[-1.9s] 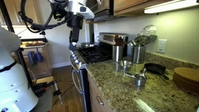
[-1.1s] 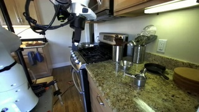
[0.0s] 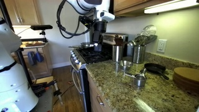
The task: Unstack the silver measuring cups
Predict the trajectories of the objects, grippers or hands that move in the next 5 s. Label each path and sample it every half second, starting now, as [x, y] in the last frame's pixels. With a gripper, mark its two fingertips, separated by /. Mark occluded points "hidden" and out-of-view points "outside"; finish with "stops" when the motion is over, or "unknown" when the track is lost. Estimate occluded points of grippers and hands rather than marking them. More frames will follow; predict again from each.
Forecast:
small silver measuring cup: [141, 77] [141, 77] [141, 77] [141, 77] [141, 77] [141, 77] [141, 77] [142, 77] [143, 77] [144, 78] [145, 78]
gripper: [97, 51]/[100, 51] [98, 52]/[101, 52] [105, 61]/[109, 59] [114, 68]/[118, 64] [122, 71]/[125, 67] [126, 75]/[129, 71] [129, 78]/[132, 73] [131, 80]/[133, 76] stops

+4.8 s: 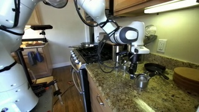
large silver measuring cup: [142, 82] [142, 82] [142, 82] [142, 82] [143, 82] [143, 82] [143, 83] [142, 83] [140, 83] [139, 83] [138, 83]
medium silver measuring cup: [140, 78] [140, 79] [140, 79] [140, 79] [141, 80] [141, 79] [141, 79] [139, 78] [137, 77] [136, 76] [135, 75]
small silver measuring cup: [145, 77] [146, 79] [146, 79] [146, 79] [146, 79] [146, 79] [147, 80] [144, 80] [142, 80] [140, 79] [138, 78]
gripper: [132, 79]/[133, 78] [132, 79]/[134, 76] [131, 79]/[134, 74] [131, 81]/[135, 76] [132, 81]/[134, 78] [132, 80]/[132, 79] [132, 80]/[132, 80] [132, 81]/[132, 80] [131, 77]/[131, 77] [129, 75]/[129, 75] [128, 75]/[128, 74]

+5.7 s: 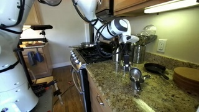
medium silver measuring cup: [134, 73] [132, 69] [130, 67] [127, 67] [124, 66] [120, 67] [117, 68] [115, 68] [113, 69] [112, 70] [111, 71]
small silver measuring cup: [136, 77] [134, 73] [132, 70] [128, 69] [125, 69] [121, 69] [119, 71] [117, 71] [116, 71] stops
gripper: [128, 71]/[128, 71] [126, 68]/[126, 68] [124, 66]/[123, 66] [121, 65]/[120, 66] [118, 65]/[118, 65] [114, 64]/[114, 65] [112, 66]/[112, 66] [111, 67]/[110, 68] [110, 68]/[110, 68] [111, 66]/[109, 68] [112, 64]/[109, 67]

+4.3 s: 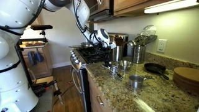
gripper: [111, 67]/[109, 68] [111, 65]/[108, 68] [114, 63]/[111, 66] [121, 63]/[119, 64] [123, 66]/[122, 65] [120, 68]/[122, 67] [120, 70]/[123, 69] [122, 73]/[125, 71] [124, 74]/[127, 71] [124, 74]/[126, 73] [124, 75]/[126, 73]

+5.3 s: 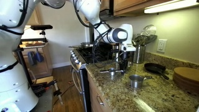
small silver measuring cup: [114, 71] [114, 72] [114, 72] [115, 71] [117, 70] [117, 74] [117, 77] [117, 80] [117, 81] stops
gripper: [123, 75]/[125, 73] [123, 72]/[123, 72] [122, 72]/[122, 72] [123, 72]/[123, 71] [126, 70]/[127, 69] [129, 71]/[129, 70] [128, 79]/[129, 78] [127, 82]/[128, 81] [126, 84]/[128, 83] [126, 87]/[127, 85] [125, 86]/[129, 82]

